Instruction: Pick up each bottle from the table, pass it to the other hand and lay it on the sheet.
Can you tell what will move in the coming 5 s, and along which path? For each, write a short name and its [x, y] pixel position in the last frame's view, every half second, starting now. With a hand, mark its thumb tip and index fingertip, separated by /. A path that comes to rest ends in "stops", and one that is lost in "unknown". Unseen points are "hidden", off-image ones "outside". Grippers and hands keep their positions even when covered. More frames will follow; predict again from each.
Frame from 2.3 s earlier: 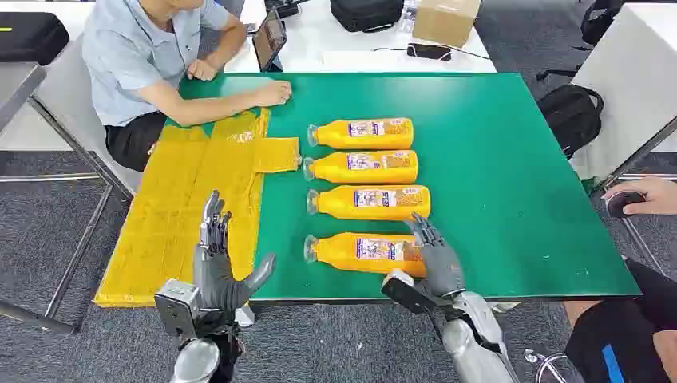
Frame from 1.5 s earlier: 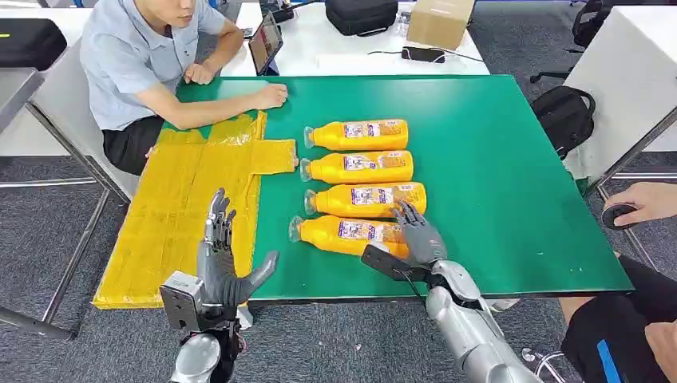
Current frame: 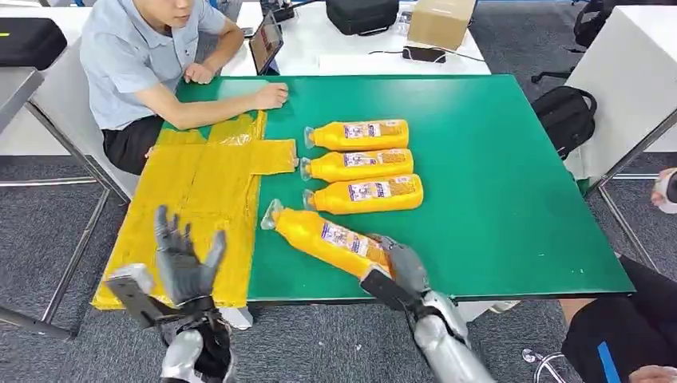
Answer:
orange detergent bottle: [330, 242] [358, 215] [299, 245] [258, 256] [226, 256] [210, 239] [194, 222] [185, 213] [189, 217] [199, 227] [204, 232]
black and white handheld device: [666, 191] [673, 223] [674, 275] [674, 303] [665, 324] [644, 336] [623, 347] [604, 352] [586, 346] [619, 342] [655, 343]
left robot hand: [222, 232]/[162, 206] [234, 249]/[195, 203] [288, 284]/[241, 239] [278, 280]/[253, 222] [265, 270]/[246, 211] [247, 253]/[211, 211] [228, 236]/[176, 210] [218, 226]/[163, 207] [219, 227]/[183, 202] [217, 244]/[209, 197] [223, 250]/[215, 187]
right robot hand: [370, 273]/[370, 235] [378, 264]/[400, 213] [341, 284]/[346, 226] [304, 294]/[306, 235] [283, 305]/[281, 242] [287, 317]/[281, 248] [291, 328]/[281, 254] [291, 335]/[278, 257] [287, 334]/[270, 258] [284, 329]/[265, 256] [280, 330]/[261, 258]
human hand (man in blue shirt) on the left: [279, 85]/[287, 95] [284, 81]/[287, 93] [281, 75]/[285, 92] [282, 76]/[285, 92] [283, 78]/[286, 92] [283, 78]/[286, 92] [283, 79]/[286, 92] [284, 80]/[286, 92] [284, 81]/[286, 93] [285, 83]/[287, 94] [285, 99]/[286, 109]
human hand (person in black shorts): [654, 201]/[660, 176] [661, 235]/[658, 218] [670, 286]/[653, 264] [670, 310]/[657, 290] [659, 329]/[649, 313] [630, 339]/[621, 335] [601, 349]/[592, 357] [586, 351]/[570, 364] [593, 344]/[556, 348] [639, 343]/[587, 332] [654, 333]/[622, 343]

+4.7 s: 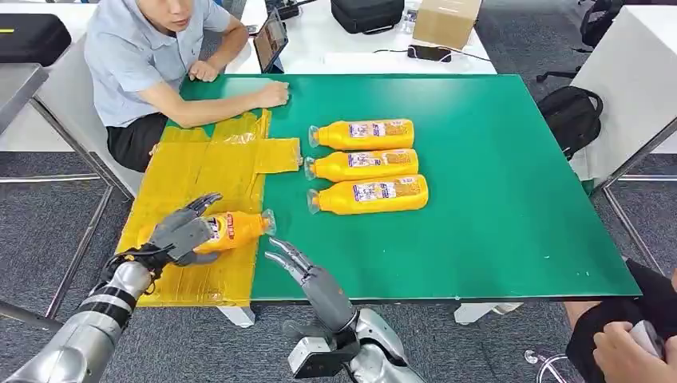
orange detergent bottle: [204, 232] [204, 232] [204, 233] [204, 234] [204, 198] [203, 152] [213, 128] [217, 121] stops
orange detergent bottle: [368, 195] [368, 195] [376, 222] [378, 243] [377, 246] [376, 244] [374, 241] [371, 233] [369, 227] [359, 235] [353, 223]
black and white handheld device: [645, 341] [661, 345] [672, 233] [673, 209] [666, 197] [658, 182] [642, 197] [634, 200] [646, 194] hidden [668, 244]
left robot hand: [216, 255]/[220, 196] [227, 246]/[212, 182] [185, 198]/[134, 156] [157, 190]/[91, 164] [153, 207]/[81, 183] [154, 229]/[76, 203] [162, 224]/[86, 196] [171, 217]/[99, 187] [181, 218]/[112, 186] [222, 245]/[163, 198] [270, 287]/[229, 222]
right robot hand: [284, 327]/[264, 254] [278, 332]/[259, 261] [277, 332]/[279, 252] [298, 310]/[303, 238] [339, 295]/[344, 232] [383, 284]/[389, 227] [391, 269]/[401, 211] [392, 256]/[403, 206] [394, 252]/[404, 210] [394, 265]/[395, 215] [385, 254]/[396, 201]
human hand (man in blue shirt) on the left: [287, 84]/[288, 94] [284, 109]/[286, 120] [320, 204]/[316, 221] [322, 231]/[320, 253] [280, 194]/[272, 215] [228, 146]/[213, 164] [237, 151]/[227, 166] [238, 160]/[232, 172] stops
human hand (person in black shorts): [669, 344]/[611, 326] [644, 326]/[628, 354] [664, 233]/[662, 225] outside outside [647, 189]/[643, 170] [632, 204]/[627, 187] [624, 206]/[620, 190] [638, 198]/[630, 185] outside [655, 253]/[656, 230]

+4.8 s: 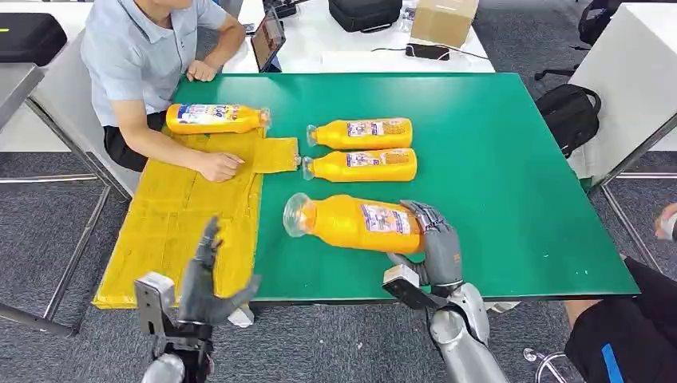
orange detergent bottle: [358, 223] [347, 223] [311, 229] [274, 235] [238, 240] [244, 222] [251, 203] [239, 199] [227, 195] [211, 199] [193, 208]
black and white handheld device: [672, 226] [663, 270] hidden hidden hidden hidden hidden hidden [672, 332] [662, 344] [645, 365]
left robot hand: [258, 277]/[216, 217] [287, 303]/[250, 230] [286, 290]/[249, 217] [286, 277]/[249, 205] [286, 264]/[249, 193] [278, 245]/[237, 193] [271, 226]/[225, 193] [254, 226]/[216, 186] [238, 225]/[206, 179] [222, 225]/[198, 180] [206, 226]/[192, 186]
right robot hand: [389, 254]/[401, 201] [379, 255]/[388, 202] [345, 262]/[349, 207] [311, 269]/[311, 211] [277, 276]/[272, 216] [269, 283]/[275, 218] [260, 290]/[277, 220] [260, 300]/[265, 234] [260, 310]/[252, 247] [259, 318]/[243, 257] [258, 325]/[237, 264]
human hand (person in black shorts): [660, 235]/[662, 213] [646, 279]/[647, 257] [652, 306]/[649, 284] [657, 333]/[651, 310] [662, 360]/[653, 336] [666, 354]/[656, 330] [671, 349]/[659, 323] [668, 344]/[655, 318] [664, 339]/[652, 314] stops

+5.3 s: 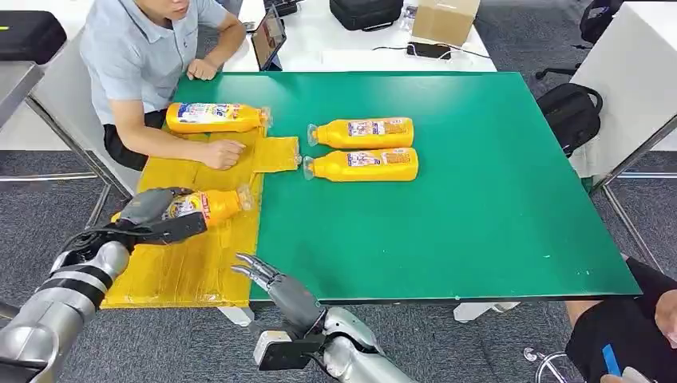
orange detergent bottle: [182, 214] [190, 225] [193, 228] [194, 231] [194, 231] [194, 231] [191, 213] [194, 173] [205, 152] stops
orange detergent bottle: [363, 165] [363, 165] [363, 165] [363, 165] [366, 177] [373, 230] [375, 236] [378, 233] [378, 231] [381, 224] [365, 223]
black and white handheld device: [635, 377] hidden hidden hidden hidden [663, 205] [650, 200] [645, 202] [644, 204] [654, 200] [670, 207]
left robot hand: [197, 226]/[188, 189] [201, 239]/[199, 202] [204, 246]/[200, 188] [204, 234]/[185, 175] [159, 196]/[117, 155] [160, 244]/[111, 201] [167, 252]/[118, 208] [177, 244]/[129, 201] [180, 244]/[135, 200] [183, 247]/[140, 203] [206, 253]/[162, 208]
right robot hand: [257, 329]/[233, 268] [254, 328]/[226, 269] [253, 328]/[226, 268] [250, 329]/[228, 264] [262, 325]/[265, 244] [354, 286]/[371, 222] [388, 276]/[395, 219] [396, 258]/[395, 206] [391, 250]/[391, 204] [389, 244]/[394, 207] [379, 247]/[382, 206]
human hand (man in blue shirt) on the left: [244, 146]/[237, 158] [245, 147]/[238, 158] [245, 146]/[238, 157] [255, 145]/[250, 158] [327, 170]/[322, 185] [328, 218]/[322, 235] [278, 193]/[277, 217] [233, 157]/[235, 180] [240, 136]/[243, 157] [206, 161]/[205, 181] [154, 209]/[146, 222]
human hand (person in black shorts): [672, 340]/[658, 312] [669, 339]/[655, 314] [669, 340]/[655, 315] [672, 339]/[658, 312] outside [664, 213]/[644, 195] [644, 210]/[628, 190] [639, 213]/[625, 193] [636, 215]/[628, 195] [649, 210]/[641, 191] [667, 219]/[658, 202]

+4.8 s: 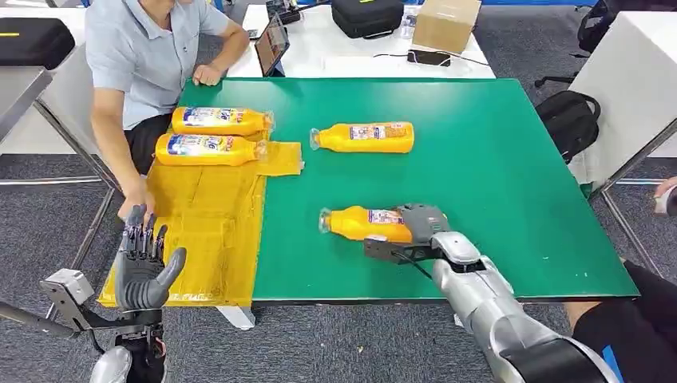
orange detergent bottle: [383, 224] [338, 220] [329, 199] [241, 249] [225, 255] [216, 239] [207, 215] [211, 192] [215, 203] [219, 222] [221, 227]
black and white handheld device: [667, 201] [673, 217] hidden hidden hidden hidden hidden hidden hidden hidden hidden
left robot hand: [182, 249]/[139, 205] [241, 260]/[198, 212] [297, 294]/[266, 223] [299, 276]/[267, 205] [287, 274]/[258, 202] [270, 264]/[245, 215] [257, 235]/[226, 198] [235, 218]/[191, 184] [230, 223]/[198, 185] [229, 233]/[216, 190] [214, 229]/[190, 187]
right robot hand: [391, 244]/[398, 208] [360, 252]/[358, 202] [337, 234]/[350, 183] [272, 281]/[264, 219] [264, 289]/[250, 226] [260, 296]/[245, 220] [255, 303]/[245, 225] [258, 303]/[250, 233] [259, 304]/[248, 238] [258, 306]/[244, 243] [263, 308]/[258, 239]
human hand (man in blue shirt) on the left: [151, 203]/[145, 220] [158, 217]/[148, 224] [159, 219]/[149, 224] [158, 220]/[149, 225] [158, 220]/[149, 225] [157, 219]/[148, 225] [157, 217]/[148, 224] [149, 214]/[141, 223] [145, 213]/[137, 223] [142, 213]/[134, 223] [201, 192]/[192, 204]
human hand (person in black shorts): [666, 212]/[656, 194] [667, 231]/[660, 216] [673, 307]/[663, 286] [675, 341]/[672, 320] [675, 345]/[670, 323] [674, 341]/[663, 314] [671, 330]/[659, 305] [672, 327]/[661, 302] [670, 328]/[659, 304] [669, 330]/[656, 306] outside

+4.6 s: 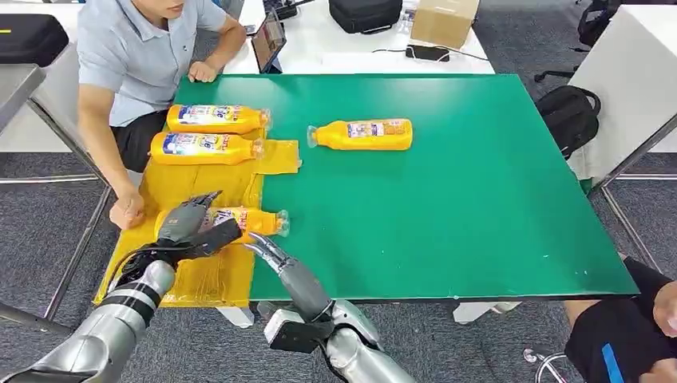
orange detergent bottle: [220, 225] [222, 227] [223, 229] [223, 231] [218, 233] [211, 214] [202, 183] [199, 173] stops
orange detergent bottle: [362, 133] [365, 139] [367, 144] [368, 169] [366, 225] [366, 247] [365, 241] [360, 233] [352, 226] [340, 228] [334, 223]
black and white handheld device: hidden hidden hidden hidden [670, 187] [650, 190] [630, 202] [622, 210] [625, 208] [651, 199] [665, 221]
left robot hand: [228, 235]/[220, 191] [210, 227]/[183, 186] [191, 219]/[145, 181] [179, 222]/[119, 183] [177, 239]/[110, 196] [178, 244]/[109, 195] [184, 240]/[117, 188] [191, 233]/[128, 180] [199, 225]/[138, 173] [210, 226]/[153, 174] [232, 239]/[180, 188]
right robot hand: [258, 307]/[243, 243] [264, 309]/[262, 238] [269, 311]/[280, 233] [300, 305]/[314, 228] [369, 287]/[373, 224] [394, 275]/[406, 218] [392, 265]/[406, 209] [386, 255]/[395, 206] [378, 247]/[383, 208] [373, 253]/[374, 213] [365, 256]/[373, 211]
human hand (man in blue shirt) on the left: [142, 213]/[133, 223] [216, 187]/[207, 200] [290, 161]/[281, 176] [330, 159]/[321, 180] [318, 193]/[311, 226] [267, 195]/[260, 229] [229, 166]/[225, 195] [188, 183]/[182, 207] [140, 224]/[130, 243] [144, 226]/[133, 244] [147, 228]/[138, 241]
human hand (person in black shorts): [669, 330]/[656, 307] outside outside outside [670, 195]/[665, 173] [645, 198]/[636, 178] [622, 211]/[611, 194] [615, 218]/[606, 203] [620, 212]/[607, 201] [652, 197]/[634, 191] [653, 239]/[651, 225]

